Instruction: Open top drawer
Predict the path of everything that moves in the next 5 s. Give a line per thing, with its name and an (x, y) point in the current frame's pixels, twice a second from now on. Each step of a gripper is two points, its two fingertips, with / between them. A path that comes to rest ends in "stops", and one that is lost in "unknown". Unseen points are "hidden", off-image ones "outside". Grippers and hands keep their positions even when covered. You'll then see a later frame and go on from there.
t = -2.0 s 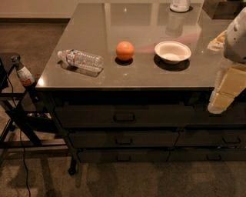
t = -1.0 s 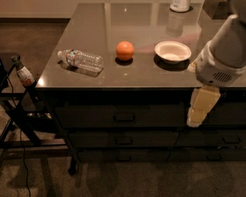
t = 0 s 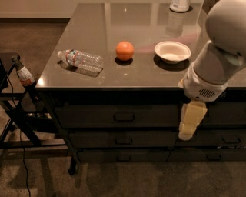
robot gripper with yellow fingers: (184, 137)/(180, 84) (171, 151)/(170, 105) (166, 155)/(166, 112) (162, 154)/(163, 113) (156, 149)/(161, 109) (154, 143)/(160, 105) (152, 138)/(159, 103) (152, 136)/(158, 102) (152, 140)/(157, 105) (153, 143)/(157, 108) (154, 145)/(158, 110)

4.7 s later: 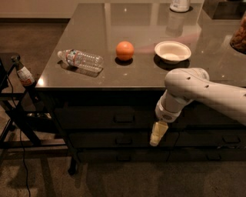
dark gray drawer with metal handle: (124, 116) (124, 117) (124, 119) (124, 120) (124, 120) (124, 121) (124, 123) (124, 126) (125, 128) (124, 128) (124, 130)
robot gripper with yellow fingers: (153, 144)/(158, 109) (155, 146)/(158, 110) (156, 148)/(159, 111) (155, 147)/(159, 110) (152, 145)/(156, 109) (151, 145)/(154, 112) (153, 144)/(155, 119) (154, 143)/(156, 127) (155, 141)/(156, 130) (155, 142)/(157, 131) (157, 145)/(158, 134)

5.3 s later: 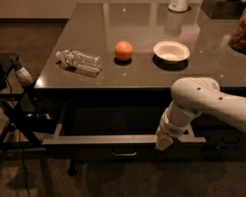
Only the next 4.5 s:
dark gray drawer with metal handle: (124, 132) (124, 133) (125, 134) (125, 135) (125, 134) (125, 134) (125, 134) (125, 135) (125, 136) (125, 137)
robot gripper with yellow fingers: (158, 147)/(159, 137) (160, 150)/(161, 139) (162, 152)/(163, 141) (162, 154)/(163, 142) (162, 160)/(165, 134) (163, 168)/(167, 126) (165, 172)/(168, 127) (171, 179)/(173, 132) (175, 184)/(177, 137) (177, 188)/(180, 140)

